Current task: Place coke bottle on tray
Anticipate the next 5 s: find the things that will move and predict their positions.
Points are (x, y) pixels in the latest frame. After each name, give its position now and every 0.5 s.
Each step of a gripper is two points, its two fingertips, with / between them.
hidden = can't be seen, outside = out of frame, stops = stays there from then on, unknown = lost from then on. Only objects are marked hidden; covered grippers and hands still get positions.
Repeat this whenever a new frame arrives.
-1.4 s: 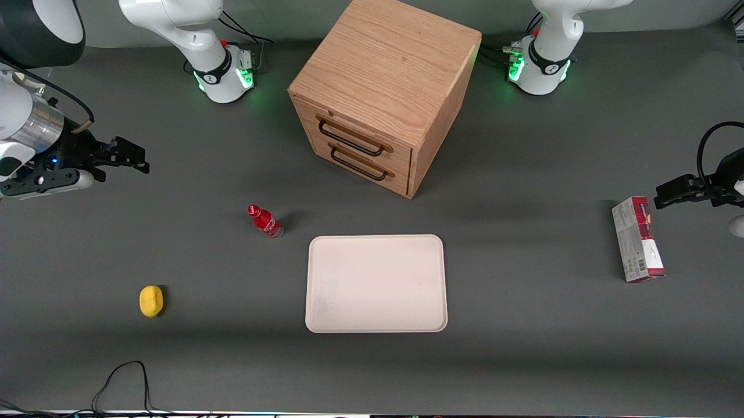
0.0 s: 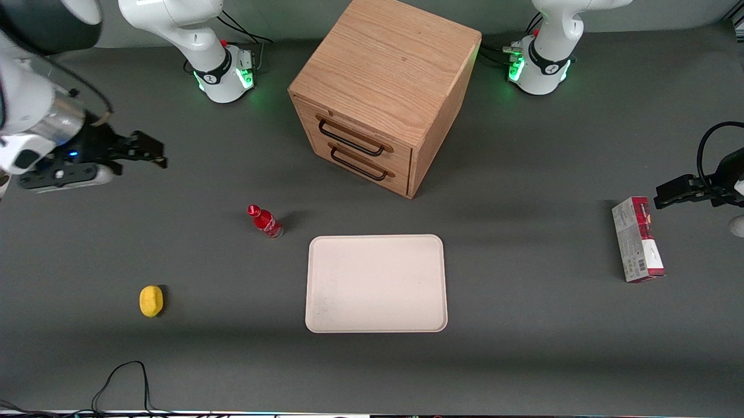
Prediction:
red coke bottle: (265, 221) (265, 221) (265, 221) (265, 221) (265, 221) (265, 221) (263, 218) (235, 202) (225, 210) (265, 249) (313, 287)
gripper: (125, 170)/(166, 164) (184, 142)/(227, 138) (203, 170)/(242, 168) (231, 206)/(265, 205) (239, 215)/(271, 214) (245, 215)/(267, 214) (251, 213)/(262, 213) (219, 198)/(232, 198) (177, 187)/(192, 188) (252, 251)/(264, 254) (298, 282)/(309, 286)

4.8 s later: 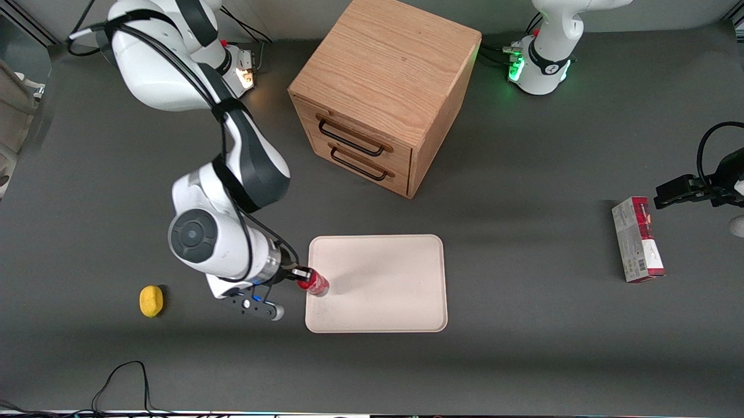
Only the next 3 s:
red coke bottle: (313, 281) (314, 296) (315, 298) (317, 301) stops
gripper: (292, 273)/(304, 276) (297, 287)/(309, 290) (299, 289)/(310, 292) (291, 289)/(317, 297) (286, 288)/(320, 298) (256, 277)/(292, 287) (161, 227)/(200, 226)

